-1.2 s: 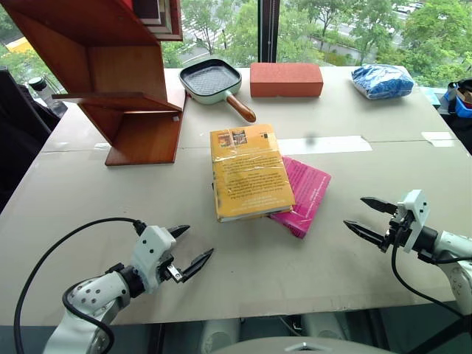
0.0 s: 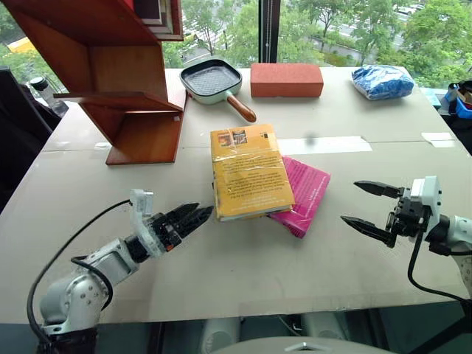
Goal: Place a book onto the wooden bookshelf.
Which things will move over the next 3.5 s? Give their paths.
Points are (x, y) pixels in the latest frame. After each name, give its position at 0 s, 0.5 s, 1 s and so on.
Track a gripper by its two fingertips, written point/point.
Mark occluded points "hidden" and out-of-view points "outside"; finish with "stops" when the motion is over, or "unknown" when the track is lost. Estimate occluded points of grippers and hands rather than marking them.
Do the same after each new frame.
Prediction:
yellow book: (251, 173) (253, 172) (256, 135) (229, 70) (161, 63) (121, 75) (112, 77) (112, 77)
left gripper: (199, 204)/(214, 206) (225, 202)/(231, 199) (234, 177)/(238, 174) (197, 109)/(198, 105) (122, 69)/(119, 60) (87, 80)/(83, 71) (76, 77)/(52, 52) (65, 71)/(9, 23)
right gripper: (353, 183)/(340, 216) (347, 179)/(335, 215) (344, 165)/(332, 203) (343, 125)/(329, 162) (342, 93)/(325, 129) (338, 88)/(323, 126) (339, 94)/(325, 132) (342, 103)/(329, 139)

